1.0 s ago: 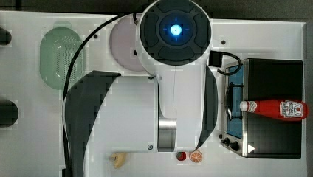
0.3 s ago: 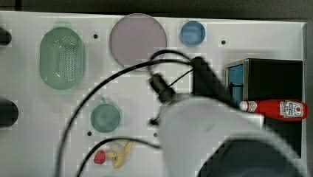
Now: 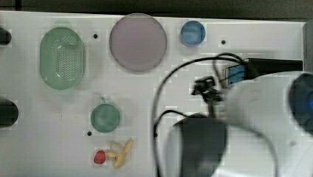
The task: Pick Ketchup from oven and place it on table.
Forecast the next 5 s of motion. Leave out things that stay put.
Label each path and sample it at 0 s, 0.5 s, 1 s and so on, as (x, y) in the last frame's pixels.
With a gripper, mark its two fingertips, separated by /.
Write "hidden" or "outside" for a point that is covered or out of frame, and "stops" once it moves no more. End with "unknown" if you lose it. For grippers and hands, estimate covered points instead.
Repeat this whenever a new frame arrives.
red ketchup bottle: hidden (276, 109) (276, 109) (276, 109) (275, 109) (271, 107) (264, 97) hidden hidden (161, 90) hidden
gripper: (215, 124)/(202, 94) (267, 119)/(265, 89) (287, 132)/(289, 106) (300, 127)/(303, 100) (283, 125)/(285, 101) (281, 118)/(282, 99) (269, 91)/(265, 66) (182, 75)/(169, 60) (170, 105)/(160, 93) (169, 98)/(158, 84) (170, 96)/(157, 79)

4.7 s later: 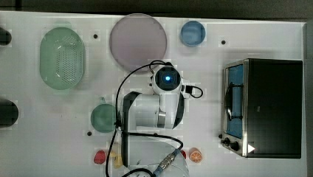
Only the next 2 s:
gripper: (170, 102)/(157, 86) (170, 79)/(155, 59) (196, 67)/(174, 38) (177, 96)/(157, 70) (182, 94)/(163, 65)

